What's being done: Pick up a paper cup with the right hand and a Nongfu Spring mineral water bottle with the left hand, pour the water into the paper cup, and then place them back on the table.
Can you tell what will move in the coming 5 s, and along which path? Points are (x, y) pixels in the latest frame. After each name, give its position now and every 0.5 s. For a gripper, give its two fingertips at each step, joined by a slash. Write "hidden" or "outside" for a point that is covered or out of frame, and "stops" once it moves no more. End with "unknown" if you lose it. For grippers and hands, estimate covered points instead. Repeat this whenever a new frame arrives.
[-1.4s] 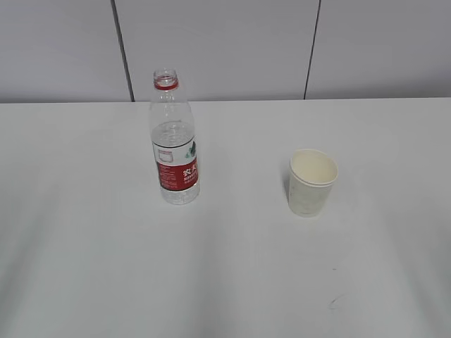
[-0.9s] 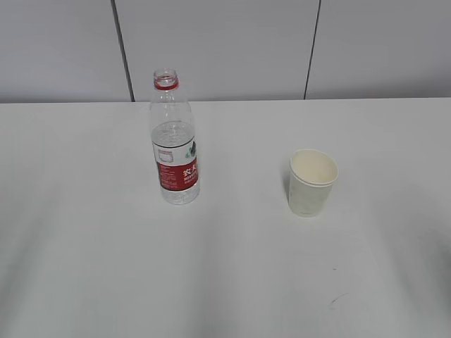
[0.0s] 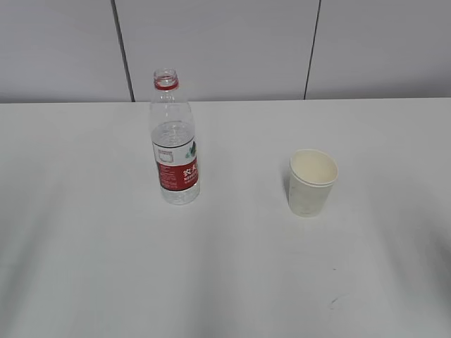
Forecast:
robot's left gripper: outside outside outside outside outside outside outside (0, 139)/(36, 147) (48, 166)/(78, 176) (75, 149)/(101, 160) (87, 141)/(112, 152)
robot's right gripper: outside outside (443, 149)/outside (426, 145)/outside (425, 138)/outside (422, 139)/outside (405, 145)/outside (382, 149)/(425, 133) (348, 171)/(384, 157) (335, 180)/(368, 168) (329, 206)/(362, 188)

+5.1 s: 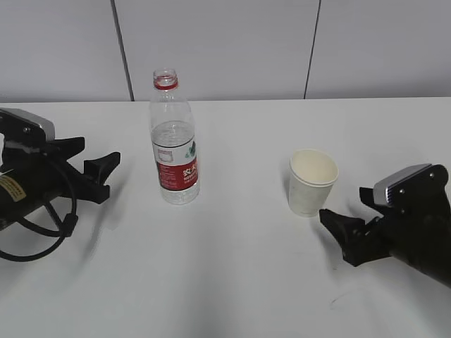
white paper cup: (311, 182) (311, 182) (312, 179) (312, 177) (309, 178) (308, 178) (309, 177) (309, 177) (308, 178) (306, 179) (302, 181)
robot's left gripper: (88, 145)/(112, 156) (89, 150)/(113, 160) (91, 156)/(115, 166) (91, 154)/(115, 165) (100, 158)/(122, 169) (108, 163)/(129, 176) (124, 168)/(146, 187) (150, 164)/(170, 185) (165, 160)/(185, 180) (166, 154)/(186, 172) (172, 153)/(194, 170)
robot's right gripper: (326, 211)/(360, 193) (309, 210)/(340, 191) (298, 198)/(328, 180) (291, 191)/(319, 173) (289, 192)/(313, 175) (289, 192)/(312, 176) (289, 192)/(312, 176) (289, 192)/(312, 176) (289, 192)/(312, 176) (287, 193)/(309, 177) (281, 196)/(302, 178)

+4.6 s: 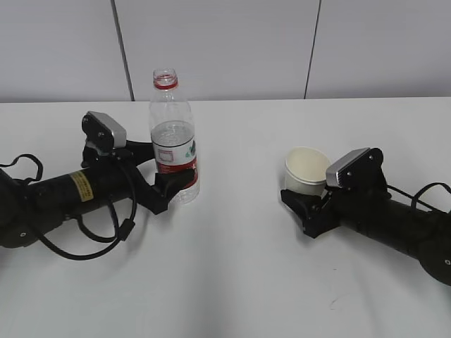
clear water bottle with red label: (174, 143) (172, 141) (169, 139) (167, 136) (166, 135) (165, 133) (161, 132) (157, 132) (152, 131) (147, 128) (144, 124)
white paper cup: (306, 180) (301, 181) (296, 183) (276, 186) (264, 188) (259, 188) (252, 184) (236, 183) (226, 183) (222, 181) (219, 180)
robot's left gripper: (166, 153)/(187, 171) (169, 151)/(191, 167) (169, 151)/(188, 164) (169, 151)/(186, 162) (168, 150)/(185, 161) (163, 145)/(178, 157) (152, 139)/(166, 154) (149, 135)/(161, 152) (144, 128)/(155, 146) (138, 118)/(148, 137) (137, 113)/(145, 134)
robot's right gripper: (286, 194)/(308, 177) (280, 197)/(301, 178) (276, 200)/(297, 180) (255, 205)/(275, 183) (245, 202)/(264, 180) (239, 205)/(257, 183) (234, 203)/(251, 180) (212, 203)/(228, 178) (210, 198)/(227, 174) (207, 199)/(223, 175) (204, 201)/(220, 176)

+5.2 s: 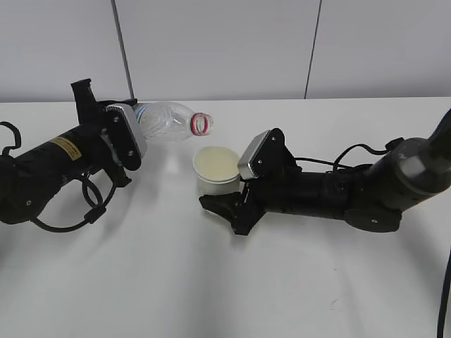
clear water bottle with red label: (143, 122) (147, 122) (150, 122) (153, 121) (156, 120) (155, 118) stops
robot's left gripper: (135, 106)/(143, 126) (136, 105)/(142, 126) (136, 99)/(142, 120) (137, 98)/(141, 118) (136, 97)/(140, 117) (135, 96)/(139, 116) (135, 96)/(139, 116) stops

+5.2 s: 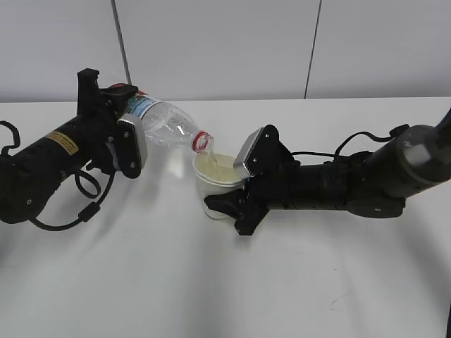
clear water bottle with red label: (154, 116) (143, 117) (137, 115) (134, 106) (143, 111) (150, 123) (154, 132) (157, 134) (161, 137) (163, 139) (163, 139)
white paper cup: (219, 186) (219, 182) (220, 170) (224, 160) (231, 150) (244, 143) (264, 142) (271, 147) (270, 151) stops
robot's left gripper: (134, 93)/(138, 113) (128, 99)/(135, 120) (127, 108)/(141, 126) (125, 113)/(143, 124) (142, 131)/(159, 139) (150, 138)/(166, 146) (154, 149)/(170, 157) (158, 151)/(173, 159) (162, 153)/(177, 162) (165, 155)/(180, 164) (166, 155)/(180, 165)
robot's right gripper: (208, 200)/(219, 179) (207, 197)/(218, 176) (206, 184)/(218, 164) (209, 173)/(224, 155) (216, 161)/(232, 145) (229, 155)/(246, 141) (253, 152)/(271, 140) (257, 159)/(274, 147) (257, 162)/(274, 150) (252, 164)/(278, 147) (260, 173)/(287, 156)

